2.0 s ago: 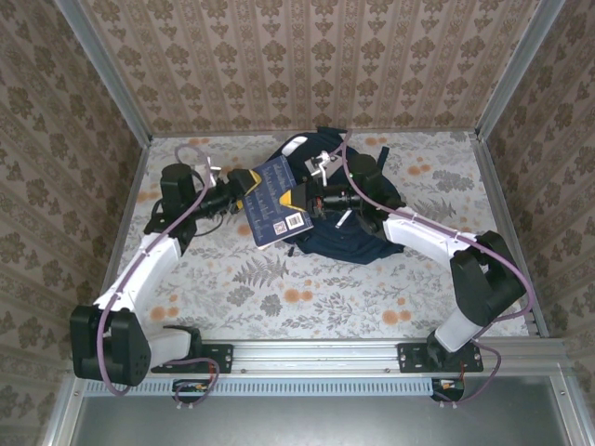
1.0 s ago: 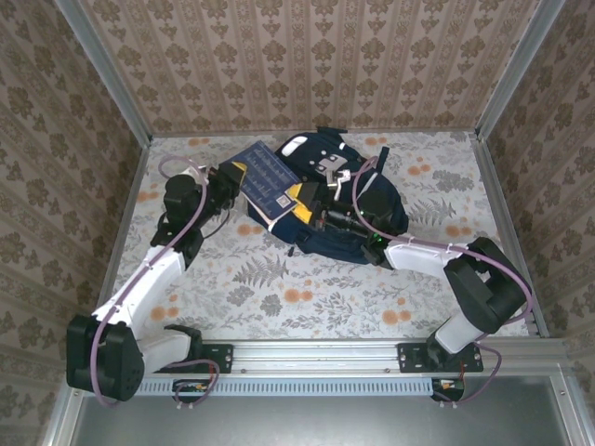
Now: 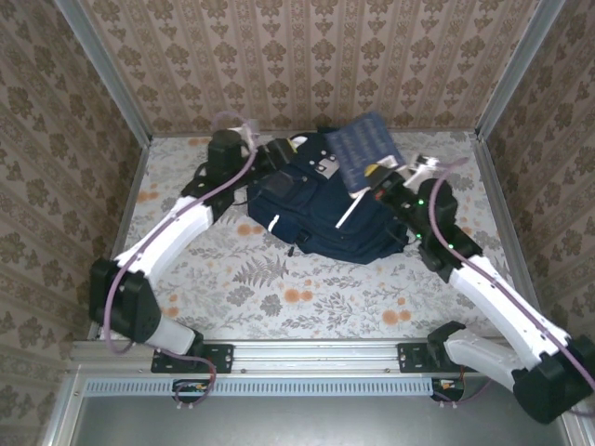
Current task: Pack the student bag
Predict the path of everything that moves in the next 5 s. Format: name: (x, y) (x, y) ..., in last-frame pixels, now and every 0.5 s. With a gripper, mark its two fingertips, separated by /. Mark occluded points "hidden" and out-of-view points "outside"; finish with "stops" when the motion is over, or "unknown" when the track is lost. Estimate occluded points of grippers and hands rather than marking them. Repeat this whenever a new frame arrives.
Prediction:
dark blue book: (365, 152) (441, 181) (440, 183) (435, 184) (429, 188) (433, 191) (422, 203) (378, 194) (351, 189) hidden hidden
robot's left gripper: (283, 156)/(293, 148) (362, 182)/(374, 182) (357, 196)/(369, 197) (354, 202)/(366, 203) (366, 205)/(372, 206) (359, 196)/(359, 196) (332, 153)/(332, 153) (332, 154)/(332, 154) (332, 153)/(332, 153) (326, 150)/(326, 150) (318, 146)/(318, 146)
robot's right gripper: (368, 169)/(369, 170) (436, 195)/(438, 196) (435, 198)/(437, 200) (431, 198)/(433, 200) (426, 202)/(428, 204) (430, 206)/(432, 208) (420, 217)/(422, 219) (369, 200)/(370, 201) (340, 184)/(341, 186) (316, 166)/(324, 178) (333, 163)/(346, 178)

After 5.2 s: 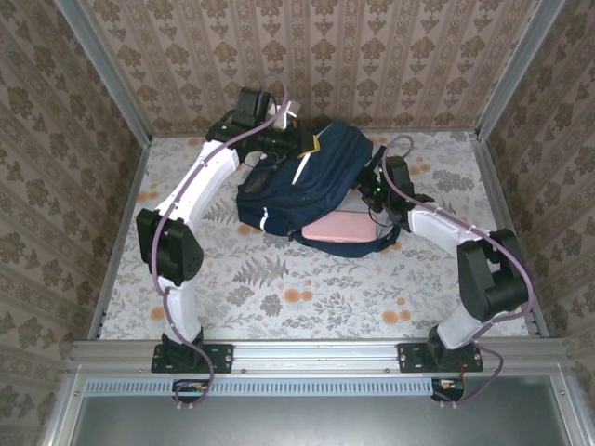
navy backpack: (320, 190) (320, 196) (320, 200) (308, 201) (292, 201) (294, 201) (296, 202) (295, 203) (293, 204) stops
robot's left gripper: (318, 148)/(318, 148) (335, 175)/(335, 175) (341, 208)/(352, 207) (255, 188)/(271, 183) (205, 215)/(230, 202) (197, 234)/(217, 219) (224, 200)/(244, 191) (197, 194)/(221, 182) (213, 218)/(238, 207) (217, 235)/(240, 224) (229, 234)/(252, 222)
robot's right gripper: (348, 176)/(364, 192) (403, 195)/(421, 211) (393, 208)/(411, 223) (374, 233)/(381, 237) (325, 258)/(344, 258) (364, 214)/(377, 219) (347, 217)/(354, 219) (316, 233)/(331, 234) (338, 241)/(352, 234) (328, 242)/(342, 235) (338, 243)/(342, 242)

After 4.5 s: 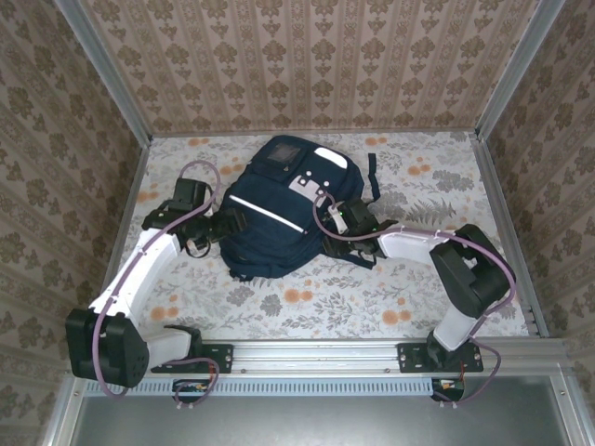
navy backpack: (291, 205) (290, 205) (289, 205) (288, 205) (285, 205) (281, 204) (280, 204) (279, 204) (278, 206) (280, 208) (283, 208)
robot's left gripper: (216, 236)/(240, 225) (228, 234)/(251, 222) (247, 221)/(271, 205) (245, 228)/(266, 213) (256, 217)/(256, 217) (250, 194)/(250, 194) (249, 187)/(249, 187) (247, 186)/(247, 186) (244, 185)/(244, 185) (235, 194)/(245, 182) (196, 259)/(208, 243)
robot's right gripper: (328, 242)/(342, 236) (337, 243)/(342, 242) (339, 240)/(340, 240) (337, 239)/(338, 238) (338, 239)/(341, 238) (335, 238)/(347, 235) (324, 243)/(336, 239) (323, 240)/(326, 239) (324, 244)/(324, 244) (316, 257)/(316, 257) (320, 254)/(320, 254)

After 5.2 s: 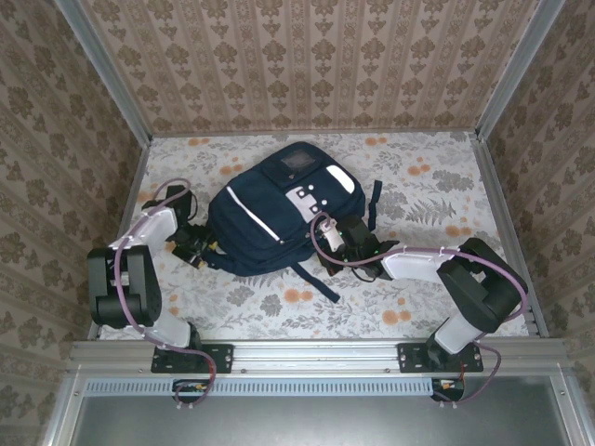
navy backpack: (284, 208) (286, 210) (289, 218) (292, 222) (298, 213) (302, 203) (304, 203) (306, 204) (310, 205) (317, 205) (318, 206)
robot's left gripper: (203, 262)/(212, 250) (214, 259)/(214, 259) (213, 260)/(213, 259) (215, 260)/(215, 260) (231, 262)/(231, 262) (248, 254)/(248, 254) (251, 253)/(251, 252) (229, 255)/(246, 235) (234, 258)/(246, 243) (257, 251)/(257, 250) (257, 251)/(257, 250)
robot's right gripper: (320, 254)/(320, 254) (320, 258)/(320, 258) (315, 275)/(315, 275) (302, 286)/(302, 286) (317, 258)/(318, 258) (329, 252)/(329, 251) (321, 270)/(321, 270) (330, 265)/(330, 265) (342, 262)/(342, 261) (342, 265)/(342, 264) (338, 270)/(338, 270)

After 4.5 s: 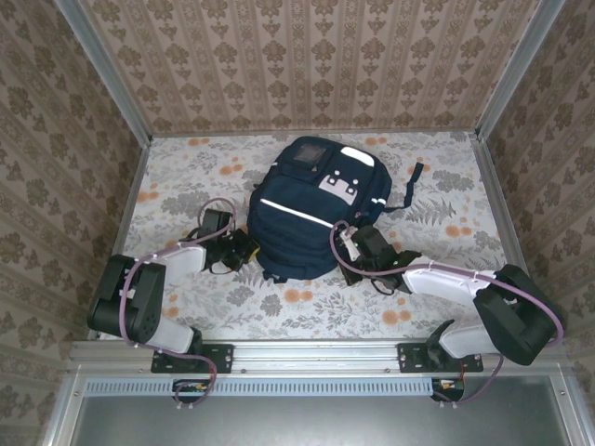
navy backpack: (317, 205) (318, 206) (319, 206) (320, 206) (323, 208) (330, 207) (330, 207) (331, 208) stops
robot's left gripper: (257, 251)/(257, 250) (257, 251)/(257, 250) (258, 251)/(258, 251) (253, 260)/(266, 244) (247, 239)/(264, 223) (261, 236)/(276, 222) (241, 215)/(250, 204) (254, 223)/(265, 213) (268, 225)/(277, 215) (263, 244)/(273, 234) (274, 253)/(277, 250)
robot's right gripper: (342, 264)/(342, 264) (338, 270)/(338, 270) (330, 275)/(330, 274) (328, 271)/(329, 271) (345, 270)/(346, 269) (363, 261)/(363, 261) (362, 263)/(363, 263) (360, 264)/(361, 264) (355, 266)/(355, 265) (351, 270)/(351, 270) (344, 279)/(344, 278)

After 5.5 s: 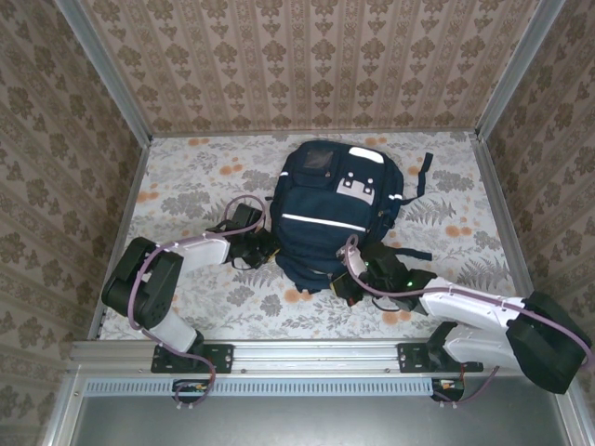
navy backpack: (334, 212) (335, 212) (336, 212) (336, 212) (337, 212) (332, 208) (325, 202) stops
robot's left gripper: (275, 252)/(277, 251) (264, 253)/(281, 240) (258, 243)/(274, 231) (272, 238)/(289, 231) (299, 250)/(317, 251) (282, 246)/(301, 247) (267, 256)/(287, 256) (264, 263)/(284, 264) (271, 259)/(286, 260) (281, 258)/(282, 258) (282, 254)/(282, 254)
robot's right gripper: (331, 286)/(332, 285) (335, 280)/(335, 280) (358, 274)/(358, 273) (336, 287)/(342, 285) (342, 267)/(354, 265) (370, 260)/(385, 266) (317, 256)/(326, 260) (314, 255)/(322, 259) (314, 256)/(321, 259) (315, 257)/(320, 259) (322, 249)/(331, 252)

